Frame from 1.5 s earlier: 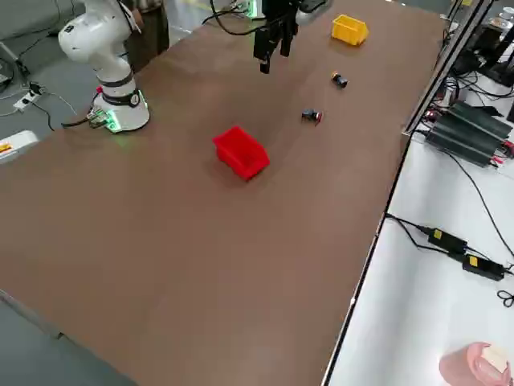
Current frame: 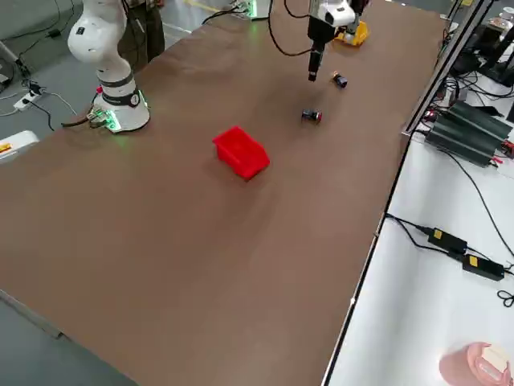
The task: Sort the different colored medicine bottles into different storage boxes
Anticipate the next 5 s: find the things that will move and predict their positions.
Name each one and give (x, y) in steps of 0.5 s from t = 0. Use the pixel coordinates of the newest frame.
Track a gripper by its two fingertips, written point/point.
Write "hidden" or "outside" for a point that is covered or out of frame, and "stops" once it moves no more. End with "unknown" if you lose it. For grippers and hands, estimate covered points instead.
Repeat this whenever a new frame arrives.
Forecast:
dark bottle with red cap: (312, 116) (312, 116) (312, 117) (313, 119) (314, 121) (302, 128) (275, 139) (249, 151) (243, 151) (238, 152) (236, 153)
dark bottle with yellow cap: (340, 80) (340, 80) (340, 80) (340, 80) (340, 80) (340, 80) (340, 79) (342, 73) (348, 49) (354, 26) hidden
left gripper: (312, 80)/(318, 64) (313, 109)/(317, 94) (313, 121)/(316, 109) (313, 123)/(316, 113) (313, 125)/(315, 118) (300, 133)/(303, 126) (273, 145)/(277, 138) (251, 154)/(256, 146) (260, 146)/(269, 134) (270, 138)/(282, 121) (274, 116)/(290, 97)
right gripper: (347, 42)/(341, 35) (344, 72)/(338, 65) (343, 85)/(337, 77) (342, 85)/(337, 77) (342, 85)/(338, 78) (340, 85)/(339, 78) (340, 83)/(341, 77) (342, 77)/(344, 71) (348, 53)/(351, 48) (355, 30)/(357, 25) (356, 23)/(359, 17)

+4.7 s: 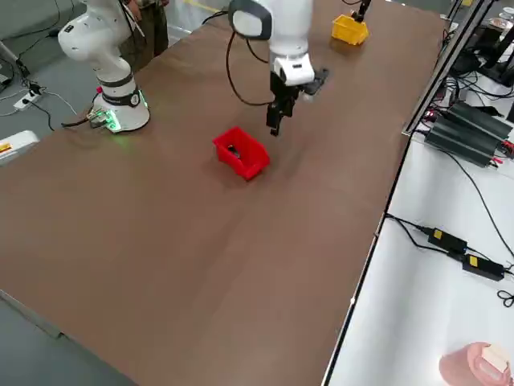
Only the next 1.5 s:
left gripper: (274, 135)/(288, 116) (274, 104)/(292, 85) (268, 85)/(288, 68) (260, 71)/(282, 55)

